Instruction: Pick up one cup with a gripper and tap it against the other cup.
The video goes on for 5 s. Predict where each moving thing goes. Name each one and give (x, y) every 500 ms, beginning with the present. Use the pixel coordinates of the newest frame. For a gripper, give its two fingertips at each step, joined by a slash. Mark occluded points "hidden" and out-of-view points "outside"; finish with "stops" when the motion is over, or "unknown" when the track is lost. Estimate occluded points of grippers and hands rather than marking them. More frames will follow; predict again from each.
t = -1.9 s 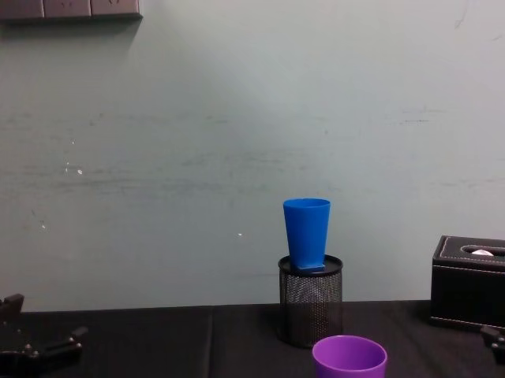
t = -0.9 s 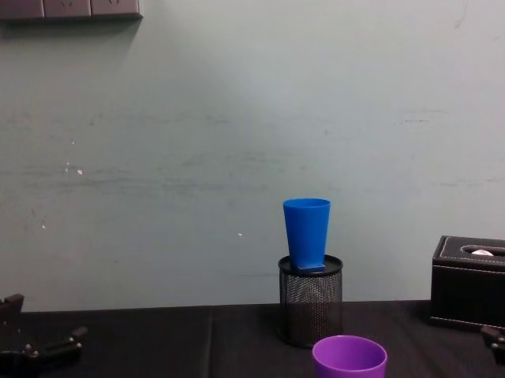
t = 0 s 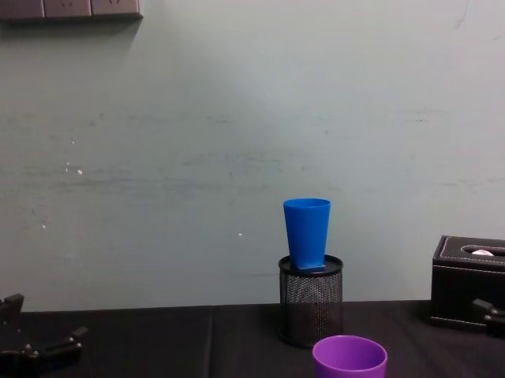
purple plastic cup: (348, 376) (348, 376) (348, 376) (347, 376) (345, 376) (344, 376) (344, 376) (346, 376) (346, 376) (342, 347) (339, 273)
robot's right gripper: (479, 310)/outside outside/(493, 341) outside/(437, 363) outside/(386, 361) outside/(357, 350) outside/(352, 342) (311, 376)/(351, 342) (313, 374)/(348, 344) (315, 372)/(345, 346) (309, 332)/(337, 307) (306, 252)/(334, 233)

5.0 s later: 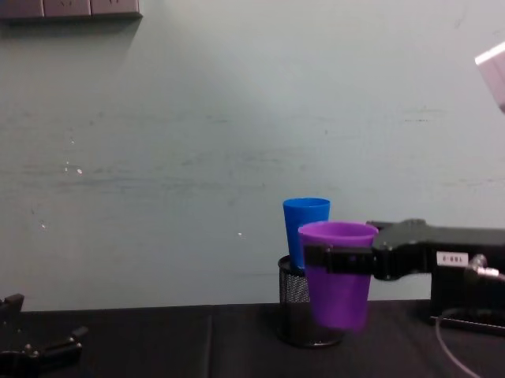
purple plastic cup: (339, 273) (337, 258) (336, 243) (335, 234) stops
robot's right gripper: (306, 252)/(334, 233) (305, 223)/(332, 206) (302, 213)/(330, 196) stops

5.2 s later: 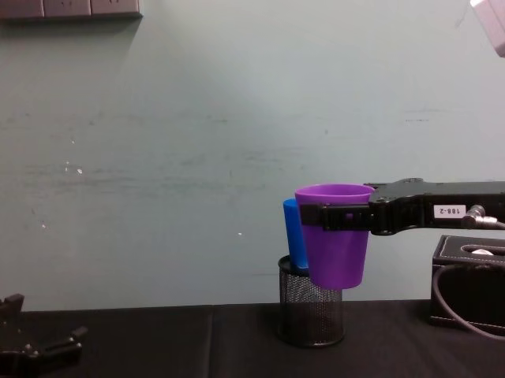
purple plastic cup: (335, 235) (335, 235) (355, 227) (360, 205) (329, 204) (318, 202) (309, 200) (309, 200) (309, 196) (310, 194) (312, 192)
robot's right gripper: (302, 214)/(330, 198) (302, 214)/(330, 198) (321, 207)/(348, 191) (331, 184)/(358, 173) (300, 186)/(328, 176) (288, 183)/(315, 173) (283, 183)/(310, 173) (284, 183)/(311, 174) (284, 179)/(311, 170) (284, 179)/(312, 170) (287, 175)/(314, 166)

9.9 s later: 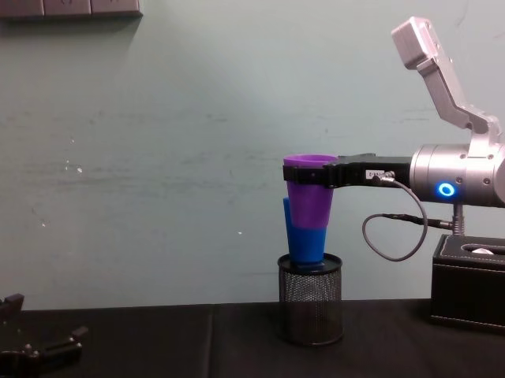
purple plastic cup: (310, 191) (305, 183) (305, 190) (334, 239) (359, 305) (370, 353) (368, 369) (366, 376) stops
robot's right gripper: (286, 173)/(313, 165) (281, 165)/(308, 157) (279, 170)/(304, 161) (307, 209)/(331, 196) (330, 294)/(355, 269) (339, 350)/(365, 319) (336, 372)/(363, 341) outside/(362, 347) (335, 376)/(362, 346) outside/(368, 342) (331, 375)/(366, 333)

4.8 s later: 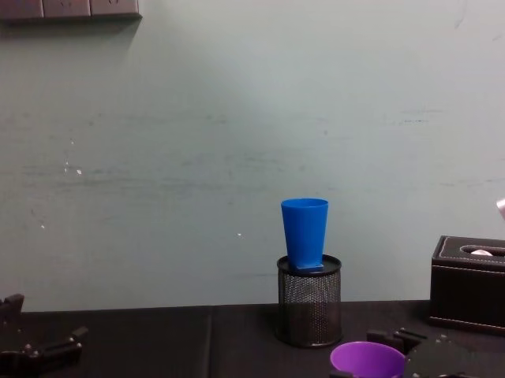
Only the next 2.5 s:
robot's right gripper: outside/(368, 342) (349, 286)/(390, 257) (404, 291)/(457, 267) (409, 322)/(461, 295) stops

